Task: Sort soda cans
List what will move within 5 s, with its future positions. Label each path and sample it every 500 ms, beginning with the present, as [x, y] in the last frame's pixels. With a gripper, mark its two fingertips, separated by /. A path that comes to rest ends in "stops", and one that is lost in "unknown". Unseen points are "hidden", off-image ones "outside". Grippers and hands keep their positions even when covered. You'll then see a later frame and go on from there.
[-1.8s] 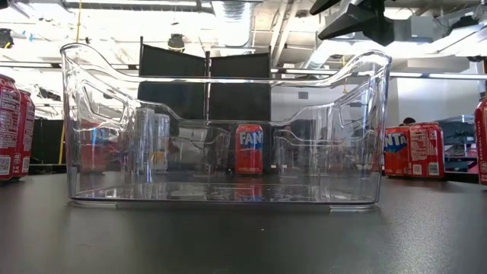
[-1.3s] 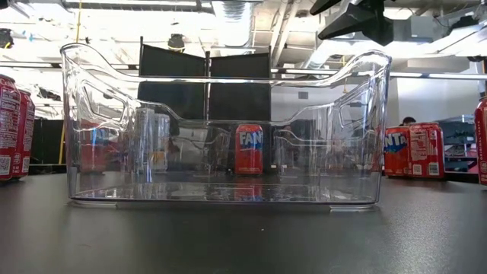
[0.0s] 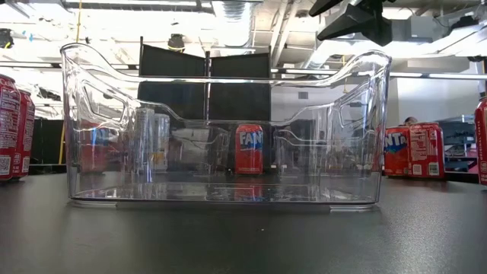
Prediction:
slim white Celsius can: hidden hidden hidden [121, 100] [123, 111] [125, 122] [126, 131] [126, 131] [126, 131] [127, 131] [138, 122]
robot's left gripper: outside outside [65, 11]/outside [110, 87]/[121, 81] [120, 110]/[127, 105] [146, 84]/[156, 72] [136, 46]/[155, 31] [135, 79]/[145, 72] [128, 85]/[135, 80] [130, 101]/[139, 95] [137, 102]/[143, 97]
robot's right gripper: [311, 16]/[319, 39] [313, 14]/[320, 38] [313, 9]/[319, 35] outside/[322, 25] outside/[324, 23] [251, 9]/[260, 38] outside/[266, 25] outside/[277, 24] outside/[281, 27] outside/[283, 23] outside/[285, 23]

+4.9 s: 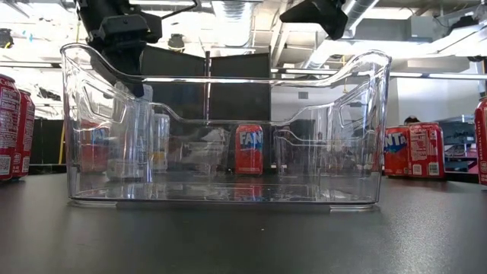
slim white Celsius can: [130, 131] [170, 88] [183, 82] [180, 108] [177, 134] [177, 141] stops
robot's left gripper: [135, 101]/[142, 97] [168, 69]/[178, 60] [178, 65]/[191, 61] [179, 109]/[190, 111] [178, 117]/[191, 119] [176, 122]/[191, 123] [177, 108]/[194, 108] [195, 75]/[210, 66] [219, 57]/[231, 44] [232, 52]/[243, 37] [246, 51]/[259, 31]
robot's right gripper: outside/[283, 21] outside/[290, 24] outside/[287, 31] [276, 46]/[287, 68] [275, 54]/[287, 73] [275, 53]/[287, 73] [287, 47]/[300, 68] [347, 90]/[367, 97] [427, 59]/[453, 70] outside outside

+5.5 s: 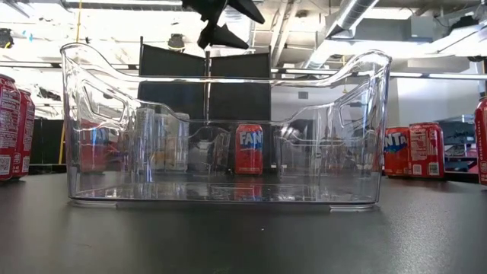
slim white Celsius can: hidden hidden hidden hidden hidden hidden hidden hidden [272, 77] [251, 133] [243, 134]
robot's left gripper: [249, 47]/[264, 23] [251, 43]/[266, 17] [253, 38]/[268, 11] [252, 39]/[267, 10] [252, 38]/[267, 10] [253, 38]/[266, 11] [260, 22]/outside outside [240, 40]/[254, 13] [197, 54]/[211, 33] [197, 60]/[212, 42]
robot's right gripper: outside outside outside outside outside outside outside outside [265, 48]/[280, 62] [245, 104]/[258, 112] [239, 102]/[252, 111]

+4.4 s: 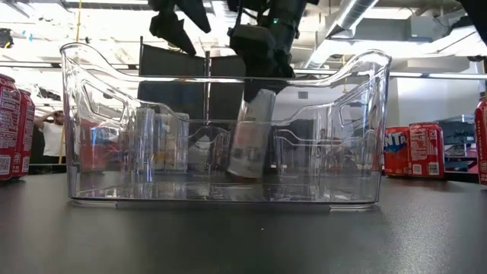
slim white Celsius can: [252, 133] [246, 134] [232, 135] [186, 158] [179, 164] [185, 161] [201, 130] [222, 82] [231, 63] [234, 36] [227, 21]
robot's left gripper: [197, 55]/[210, 34] [198, 59]/[212, 40] [206, 55]/[221, 35] [183, 97]/[200, 88] [147, 149]/[146, 154] [146, 163]/[145, 168] [178, 111]/[175, 111] [203, 61]/[199, 59] [209, 49]/[204, 45] [213, 36]/[211, 29] outside
robot's right gripper: [248, 102]/[261, 110] [238, 103]/[251, 112] [238, 71]/[254, 88] [303, 26]/[314, 44] [326, 17]/[339, 43] [291, 24]/[303, 53] [250, 44]/[253, 68] [239, 50]/[245, 72] [235, 49]/[238, 73] [231, 47]/[233, 66] outside/[213, 20]

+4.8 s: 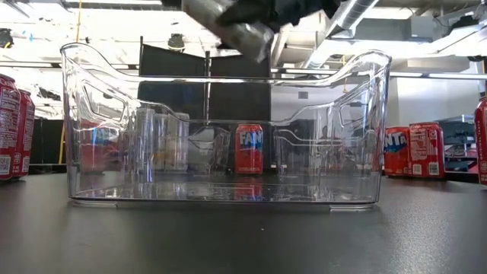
slim white Celsius can: [227, 24] [227, 17] [227, 10] [228, 3] [205, 18] [177, 71] [169, 105] [165, 132] [164, 140] stops
robot's left gripper: [209, 21]/outside outside outside outside outside [172, 50]/[183, 45] [164, 102]/[175, 102] [162, 119]/[173, 120] [159, 117]/[173, 118] [168, 108]/[182, 107] [193, 64]/[207, 58]
robot's right gripper: [219, 16]/[220, 40] outside/[209, 5] outside outside/[209, 2] outside/[219, 34] [233, 45]/[247, 79] [232, 46]/[247, 79] [233, 49]/[247, 80] [233, 49]/[248, 81] [233, 45]/[249, 77] [247, 75]/[261, 87]

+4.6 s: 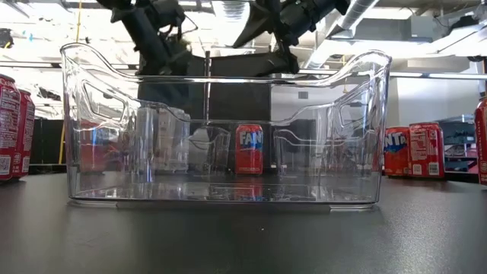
orange Fanta can: [249, 149] [249, 149] [249, 149] [249, 149] [248, 149] [247, 149] [264, 141] [285, 131] [297, 130] [295, 144] [294, 150]
robot's left gripper: [173, 101]/[188, 99] [196, 59]/[209, 53] [197, 60]/[208, 55] [194, 63]/[207, 57] [194, 64]/[209, 56] [193, 65]/[209, 56] [194, 65]/[209, 56] [193, 65]/[208, 57] [187, 70]/[203, 61] [172, 78]/[188, 71] [121, 81]/[137, 81]
robot's right gripper: [236, 48]/[252, 77] [248, 75]/[262, 86] [244, 106]/[256, 116] [245, 122]/[255, 129] [246, 123]/[253, 130] [242, 130]/[250, 137] [245, 129]/[251, 134] [264, 87]/[271, 94] [287, 118]/[294, 124] [287, 133]/[295, 137] [283, 121]/[296, 130]

